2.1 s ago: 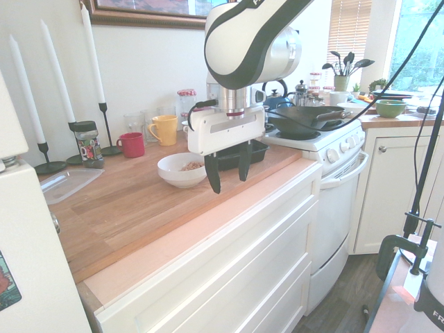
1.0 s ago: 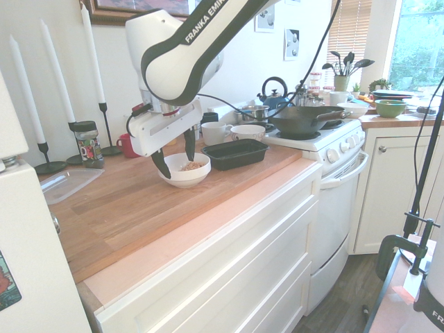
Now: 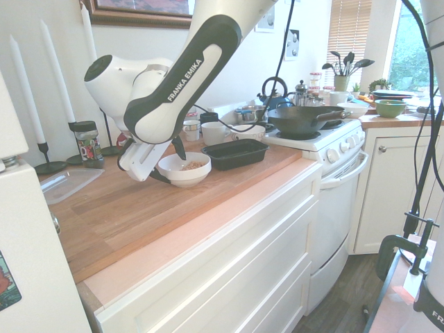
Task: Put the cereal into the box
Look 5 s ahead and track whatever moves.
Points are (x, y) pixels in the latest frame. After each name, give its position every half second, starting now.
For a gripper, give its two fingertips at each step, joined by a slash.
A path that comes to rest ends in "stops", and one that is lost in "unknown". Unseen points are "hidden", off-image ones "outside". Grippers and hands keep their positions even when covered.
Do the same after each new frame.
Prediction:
white bowl: (185, 169) (186, 169) (187, 169) (190, 168) (190, 166) (189, 148) (196, 136) (206, 133) (214, 131) (212, 132) (210, 128)
cereal: (193, 166) (194, 166) (195, 166) (198, 165) (198, 162) (196, 146) hidden hidden hidden hidden hidden
robot gripper: (171, 183)/(185, 160) (172, 184)/(183, 165) (174, 185)/(182, 169) (178, 185)/(181, 169) (178, 182)/(179, 166) (174, 163)/(177, 146) (177, 146)/(184, 131) (186, 139)/(195, 127) (193, 132)/(204, 123) (193, 130)/(205, 121) (192, 121)/(207, 114)

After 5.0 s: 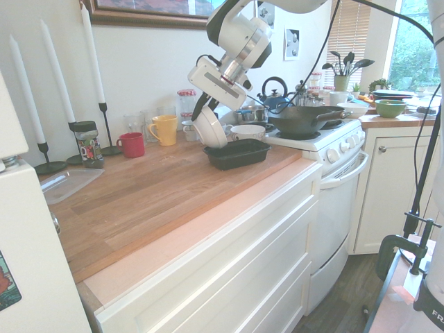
white bowl: (210, 128) (213, 127) (216, 127) (219, 127) (220, 128) (220, 128) (220, 127) (218, 125) (212, 123) (195, 114) (180, 125)
cereal: hidden hidden (228, 144) (229, 147) (230, 152) stops
robot gripper: (192, 121)/(207, 114) (196, 120)/(211, 113) (199, 119)/(216, 112) (202, 118)/(219, 112) (205, 116)/(222, 112) (208, 113)/(224, 112) (209, 110)/(225, 111) (208, 108)/(224, 109) (201, 107)/(217, 107) (179, 103)/(195, 99) (162, 123)/(174, 114)

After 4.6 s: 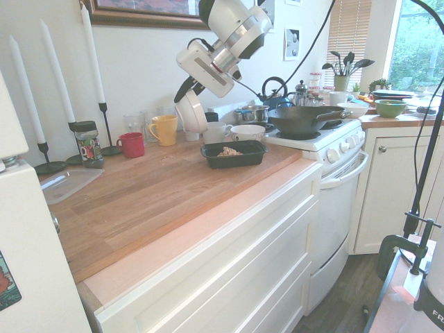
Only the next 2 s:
white bowl: (191, 112) (177, 128) (163, 145) (160, 161) (158, 168)
robot gripper: (175, 102)/(190, 98) (159, 129)/(170, 119) (144, 156)/(150, 139) (143, 176)/(147, 160) (144, 183)/(146, 167)

